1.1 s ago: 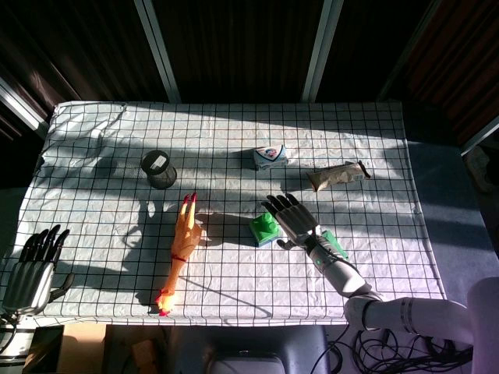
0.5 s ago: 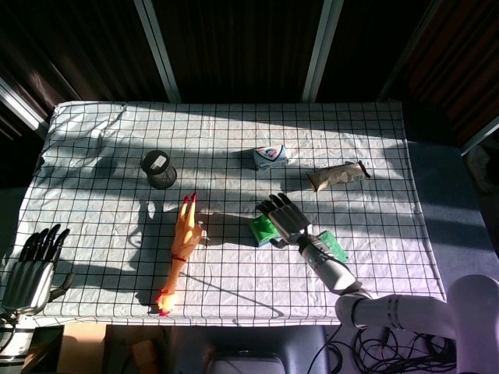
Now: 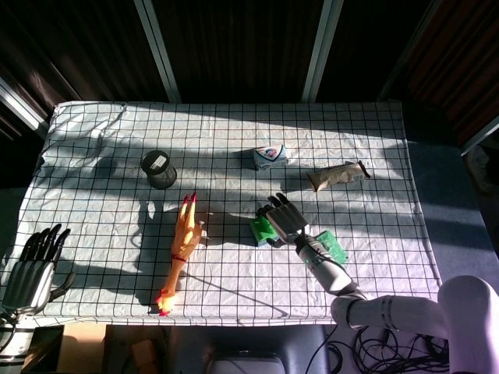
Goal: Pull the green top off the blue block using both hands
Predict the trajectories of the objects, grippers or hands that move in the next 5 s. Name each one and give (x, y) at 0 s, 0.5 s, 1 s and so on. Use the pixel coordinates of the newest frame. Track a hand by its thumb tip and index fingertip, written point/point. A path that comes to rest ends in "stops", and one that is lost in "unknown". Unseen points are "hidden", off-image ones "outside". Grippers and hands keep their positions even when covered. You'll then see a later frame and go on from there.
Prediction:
green toy block: (264, 227) (260, 221) (249, 216) (224, 214) (203, 217) (194, 219) (195, 220) (197, 219) (202, 214) (215, 201) (254, 192)
blue toy block: (265, 235) (261, 227) (239, 221) (210, 219) (188, 223) (180, 224) (182, 224) (182, 223) (179, 222) (173, 223) (157, 236)
left robot hand: (74, 273)/(69, 229) (75, 274)/(71, 230) (97, 270)/(87, 223) (131, 262)/(127, 218) (163, 251)/(164, 211) (174, 247)/(174, 206) (176, 245)/(177, 208) (177, 243)/(176, 211) (174, 240)/(172, 211) (166, 239)/(164, 210) (148, 252)/(147, 223)
right robot hand: (267, 239)/(257, 213) (265, 235)/(256, 209) (252, 230)/(242, 200) (227, 229)/(218, 197) (205, 233)/(196, 201) (196, 236)/(189, 202) (196, 236)/(189, 202) (199, 235)/(191, 202) (203, 230)/(196, 197) (216, 218)/(211, 185) (254, 208)/(251, 177)

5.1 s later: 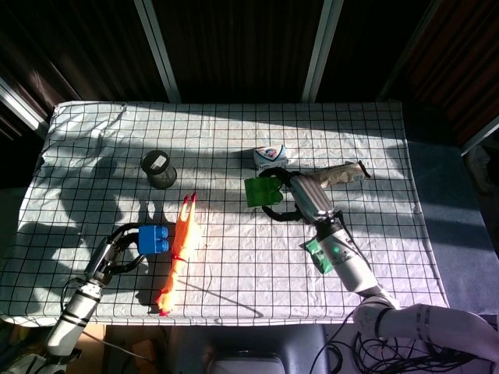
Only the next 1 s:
green toy block: (263, 191) (284, 213) (292, 222)
blue toy block: (153, 239) (148, 249) (146, 242)
left robot hand: (144, 255)/(143, 226) (138, 262)/(138, 236) (132, 264)/(130, 232)
right robot hand: (263, 206)/(260, 175) (284, 227)/(279, 198) (290, 236)/(282, 204)

